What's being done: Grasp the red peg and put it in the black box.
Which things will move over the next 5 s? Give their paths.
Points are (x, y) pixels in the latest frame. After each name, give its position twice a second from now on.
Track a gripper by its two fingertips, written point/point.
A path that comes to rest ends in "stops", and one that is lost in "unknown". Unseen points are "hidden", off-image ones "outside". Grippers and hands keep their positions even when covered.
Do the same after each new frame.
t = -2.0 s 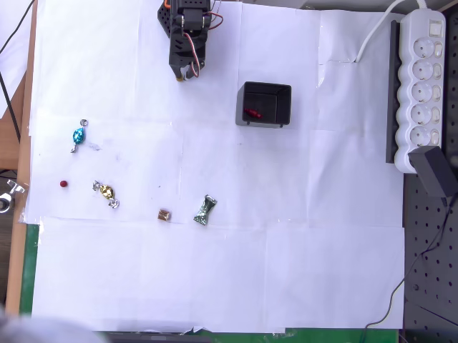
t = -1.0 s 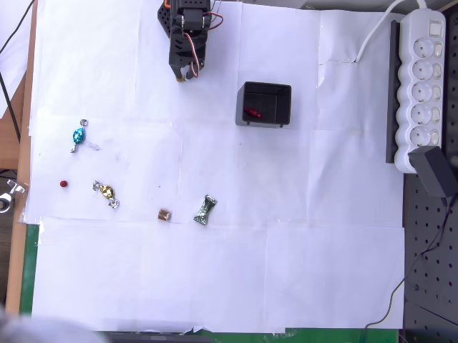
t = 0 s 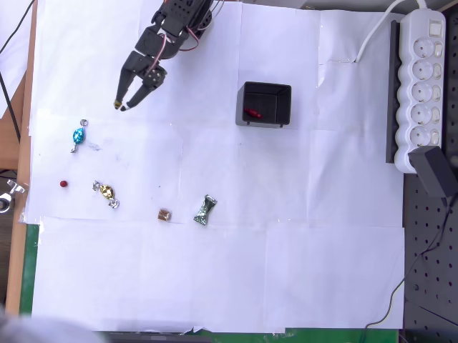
black robot gripper: (117, 107)/(122, 109) (103, 115)/(108, 118) (83, 131)/(89, 134) (79, 149)/(84, 152) (82, 161)/(89, 164) (82, 158)/(92, 166) (82, 156)/(96, 168) (77, 157)/(93, 173) (66, 165)/(82, 180) (57, 171)/(74, 186) (54, 175)/(71, 190)

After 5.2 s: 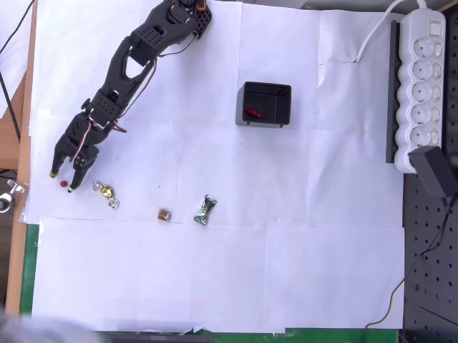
red peg: (64, 184) (64, 184) (64, 184) (64, 184) (63, 183) (62, 182) (62, 181) (94, 170) (169, 148) (240, 122) (262, 107)
black robot gripper: (52, 177)/(69, 191) (54, 177)/(72, 191) (55, 178)/(73, 192) (55, 180)/(73, 193) (54, 181)/(72, 193) (55, 181)/(65, 187) (56, 180)/(65, 185) (90, 168)/(98, 173) (164, 147)/(174, 149) (235, 122)/(245, 122) (257, 105)/(267, 107)

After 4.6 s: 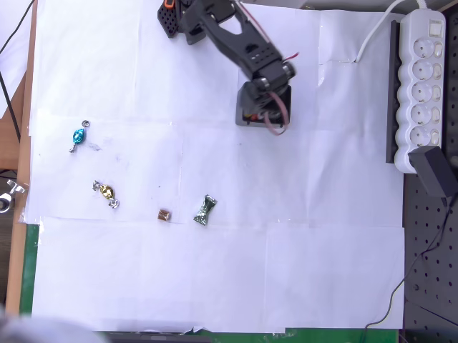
red peg: (254, 116) (264, 104) (249, 104) stops
black robot gripper: (248, 116)/(259, 116) (259, 102)/(269, 105) (262, 103)/(292, 102) (224, 93)/(235, 91) (192, 87)/(199, 85) (181, 84)/(187, 83) (180, 82)/(185, 81) stops

